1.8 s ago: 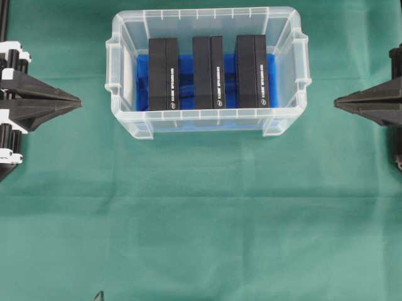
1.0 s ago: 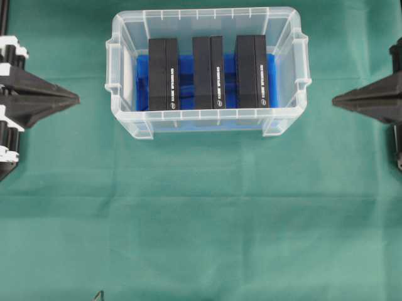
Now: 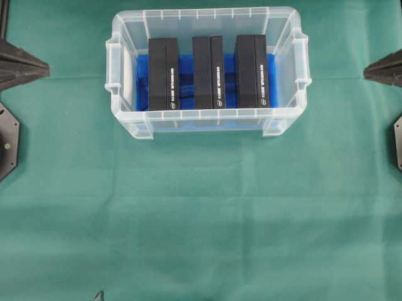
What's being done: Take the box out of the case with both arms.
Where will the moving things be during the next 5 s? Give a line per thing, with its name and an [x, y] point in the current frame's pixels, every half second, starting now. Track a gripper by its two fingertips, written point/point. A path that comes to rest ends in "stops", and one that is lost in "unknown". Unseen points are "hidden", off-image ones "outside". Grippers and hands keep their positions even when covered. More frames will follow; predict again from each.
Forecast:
robot's left gripper: [50, 69]/[49, 74] [28, 103]/[28, 108] [8, 108]/[8, 112] [9, 107]/[12, 109] [8, 107]/[12, 108] [9, 56]/[13, 57] [14, 37]/[18, 38] [3, 39]/[33, 42] outside/[46, 42] [2, 42]/[51, 42] [32, 38]/[83, 40]
robot's right gripper: [366, 82]/[365, 80] [400, 109]/[401, 107] outside outside outside outside [400, 24]/[401, 24] [399, 23]/outside [374, 20]/outside [373, 20]/outside [348, 26]/[400, 25]

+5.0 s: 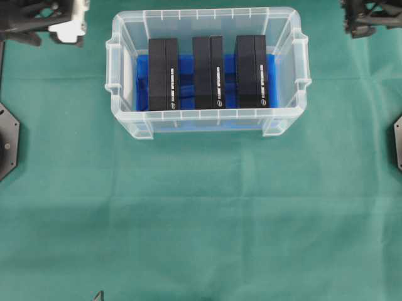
robot's left gripper: [34, 38]/[85, 40] [86, 33]/[138, 39] [137, 31]/[189, 38] [144, 31]/[196, 38] [144, 31]/[195, 38] [144, 31]/[195, 38] [144, 31]/[195, 38] [143, 31]/[194, 38] [142, 31]/[193, 38] [136, 41]/[185, 49] [141, 57]/[185, 62]
robot's right gripper: [345, 26]/[397, 25] [288, 29]/[340, 25] [247, 28]/[298, 22] [231, 30]/[281, 24] [232, 31]/[283, 24] [234, 32]/[285, 25] [234, 32]/[285, 25] [234, 32]/[285, 25] [234, 32]/[285, 25] [233, 39]/[282, 32] [231, 50]/[277, 44]

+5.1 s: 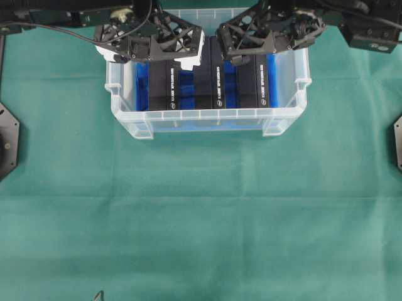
black camera box: [164, 80] [164, 80] [166, 80] [167, 80] [165, 80] [162, 80] [162, 77] [164, 69] [156, 51] [146, 36] [145, 35]
black camera box: [252, 78] [252, 78] [250, 78] [248, 78] [247, 78] [250, 77] [251, 72] [252, 61] [256, 35] [262, 14] [263, 14]
robot's left gripper: [142, 58]/[187, 64] [145, 67]/[187, 74] [145, 68]/[185, 73] [143, 71]/[184, 76] [139, 73]/[177, 79] [140, 74]/[172, 79] [140, 69]/[172, 75] [148, 56]/[183, 61] [129, 27]/[169, 33] [120, 7]/[164, 13] [119, 7]/[162, 13]
robot's right gripper: [231, 52]/[277, 46] [231, 62]/[276, 55] [231, 69]/[274, 62] [229, 73]/[272, 66] [232, 73]/[272, 68] [240, 71]/[270, 69] [238, 68]/[268, 66] [236, 39]/[270, 38] [239, 9]/[276, 9] outside outside

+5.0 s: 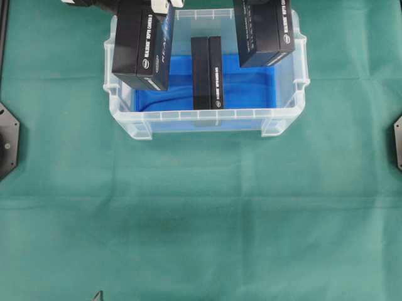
black camera box: [145, 35] [145, 35] [145, 35] [145, 35] [145, 38] [144, 58] [143, 110] [140, 165] [135, 188] [134, 192] [134, 192]
black camera box: [263, 14] [263, 15] [263, 15] [263, 16] [263, 21] [265, 48] [271, 96] [275, 145] [278, 173] [280, 177] [281, 177]
robot's left gripper: [119, 6]/[162, 12] [119, 6]/[162, 12] [119, 6]/[163, 12] [119, 6]/[162, 12] [118, 6]/[162, 11] [122, 20]/[165, 29] [120, 85]/[166, 94] [107, 164]/[154, 171] [103, 178]/[151, 186] stops
robot's right gripper: outside outside outside outside outside [247, 19]/[288, 20] [250, 81]/[292, 77] [260, 150]/[303, 144] [263, 166]/[307, 161] stops

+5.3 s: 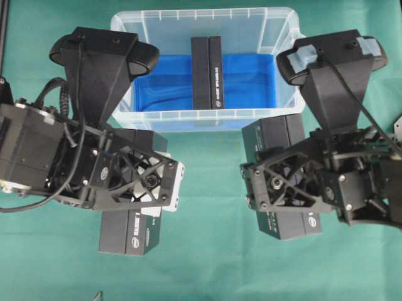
black camera box: [134, 192] [133, 191] [145, 196] [151, 201] [155, 206] [158, 208] [158, 206] stops
black camera box: [281, 177] [281, 177] [265, 190] [261, 197] [260, 203] stops
robot's left gripper: [104, 177]/[151, 186] [102, 177]/[149, 185] [123, 186]/[163, 192] [129, 195]/[163, 199] [137, 201]/[169, 205] [136, 201]/[169, 207] [132, 201]/[177, 209] [136, 203]/[182, 210] [130, 196]/[181, 206] [111, 181]/[170, 195] [112, 182]/[171, 195]
robot's right gripper: [266, 165]/[309, 160] [265, 165]/[309, 160] [252, 180]/[290, 175] [251, 191]/[284, 189] [250, 197]/[281, 197] [249, 197]/[280, 196] [242, 197]/[285, 195] [239, 198]/[283, 196] [247, 184]/[297, 179] [253, 167]/[310, 160] [254, 167]/[311, 159]

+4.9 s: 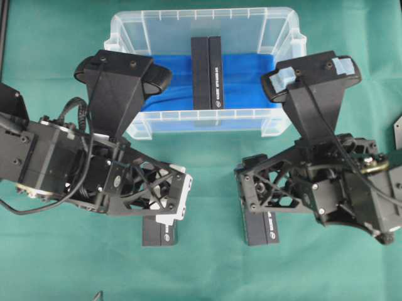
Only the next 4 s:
robot's left gripper: [112, 182]/[171, 195] [111, 182]/[170, 195] [77, 181]/[136, 194] [16, 169]/[75, 178] outside/[55, 175] outside/[59, 164] [9, 109]/[67, 115] [9, 80]/[67, 86] [9, 80]/[66, 85]
robot's right gripper: [254, 167]/[311, 160] [255, 168]/[312, 161] [284, 163]/[342, 154] [343, 147]/[400, 140] [355, 142]/outside [353, 129]/outside [361, 71]/outside [362, 38]/outside [362, 39]/outside

